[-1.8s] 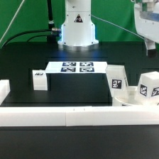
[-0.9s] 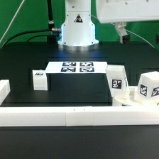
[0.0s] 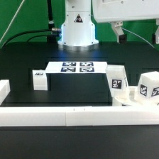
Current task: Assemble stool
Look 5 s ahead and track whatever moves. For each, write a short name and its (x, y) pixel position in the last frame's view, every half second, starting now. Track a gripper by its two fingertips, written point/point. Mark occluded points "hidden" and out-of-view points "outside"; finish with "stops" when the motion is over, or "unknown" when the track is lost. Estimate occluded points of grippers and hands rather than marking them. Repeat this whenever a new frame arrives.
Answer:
white stool leg: (40, 80) (40, 80) (40, 80) (40, 80) (40, 80) (40, 80) (40, 80) (40, 80) (41, 80) (42, 80) (47, 62)
gripper: (125, 43)/(153, 43) (100, 35)/(129, 33) (97, 36)/(128, 33) (61, 50)/(88, 46) (48, 55)/(75, 52) (30, 66)/(57, 65) (25, 65)/(52, 64) (28, 75)/(53, 76) (31, 78)/(52, 78) (35, 78)/(47, 78) (44, 59)/(58, 60)

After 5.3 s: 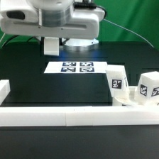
white stool leg: (52, 44) (70, 37) (102, 33) (134, 30) (146, 35) (145, 44) (144, 54) (145, 63) (146, 71) (146, 73) (146, 74)
gripper: (45, 41)/(59, 42) (62, 32)/(77, 33) (80, 19)/(96, 20) (131, 16)/(147, 18) (155, 29)/outside (137, 41)/(151, 43) (132, 42)/(146, 45) (139, 59)/(152, 61) (142, 64)/(155, 66) (142, 67)/(156, 70) (137, 66)/(158, 71)

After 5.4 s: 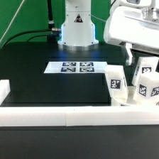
white stool leg: (145, 74) (145, 74) (145, 74) (145, 74) (145, 74) (145, 74) (145, 74) (144, 74) (141, 74) stops
white stool leg: (116, 82) (116, 82) (116, 82) (116, 82) (116, 82) (116, 82) (116, 82) (114, 82) (109, 81) stops
white stool leg: (148, 88) (148, 88) (148, 88) (148, 88) (148, 88) (148, 88) (148, 88) (145, 88) (139, 88) stops
round white stool seat: (135, 100) (135, 100) (135, 100) (135, 100) (135, 100) (135, 100) (135, 100) (133, 100) (128, 100) stops
gripper: (135, 66)/outside (140, 54)/outside (132, 35)/outside (129, 39)/outside (130, 52)/(158, 49) (134, 52)/(154, 49) (143, 52)/(152, 48) (147, 62)/(144, 57) (149, 67)/(147, 62) (138, 70)/(138, 64) (137, 69)/(138, 65)

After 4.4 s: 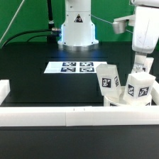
white stool leg: (141, 74) (141, 74) (141, 74) (142, 75) (145, 77) (144, 78) (143, 79) (142, 79) (143, 81) (144, 81) (144, 81)
white stool leg: (109, 81) (109, 81) (109, 81) (108, 80) (110, 78) (116, 76) (121, 76) (127, 75) (131, 76) (139, 76) (141, 76)
white stool leg: (139, 88) (139, 88) (139, 88) (134, 89) (123, 89) (118, 87) (115, 85) (112, 83) (112, 83) (117, 82) (119, 82)
round white stool seat: (128, 100) (128, 100) (128, 100) (126, 100) (124, 100) (125, 99) (126, 98) (127, 98) (129, 98) (134, 98) (136, 98)
gripper: (140, 69)/(140, 63) (137, 69)/(138, 65) (137, 69)/(137, 65) (138, 68)/(140, 66) (136, 70)/(148, 69) (137, 70)/(151, 70) (132, 72)/(149, 74) (137, 71)/(152, 74) (140, 72)/(147, 77) (148, 74)/(148, 78) (150, 65)/(158, 70)

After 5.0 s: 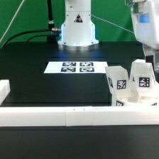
white stool leg: (144, 81) (144, 81) (144, 81) (144, 81) (144, 81) (143, 81) (139, 82) (140, 83) (144, 84) (144, 84) (147, 84)
white stool leg: (141, 76) (141, 76) (141, 76) (141, 76) (141, 76) (141, 76) (140, 77) (148, 78) (153, 78) (153, 78) (151, 78)
white stool leg: (119, 82) (119, 82) (119, 82) (119, 82) (119, 82) (118, 82) (113, 81) (115, 80) (119, 80) stops
round white stool seat: (136, 98) (136, 98) (136, 98) (136, 98) (136, 98) (136, 98) (131, 100) (133, 100) (136, 100) stops
gripper: (150, 65)/(158, 70) (146, 60)/outside (141, 59)/outside (136, 62)/outside (148, 65)/outside (143, 77)/(152, 69) (140, 79)/(148, 75) (136, 80)/(150, 78) (135, 79)/(153, 80) (134, 78)/(149, 81) (139, 76)/(144, 80)

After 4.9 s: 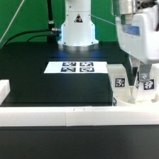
white stool leg: (146, 84) (152, 85) (152, 85) (152, 85) (152, 85) (152, 85) (152, 85) (151, 85) (150, 86) (150, 86) (149, 87)
white stool leg: (152, 78) (145, 77) (145, 77) (145, 77) (145, 77) (145, 77) (145, 77) (146, 77) (148, 78) (147, 78) (144, 77)
gripper: (136, 76)/(143, 80) (144, 77)/(146, 81) (142, 70)/outside (143, 68)/outside (149, 66)/outside (145, 68)/outside (150, 75)/(158, 70) (150, 83)/outside (149, 81)/outside (142, 81)/outside (142, 79)/outside

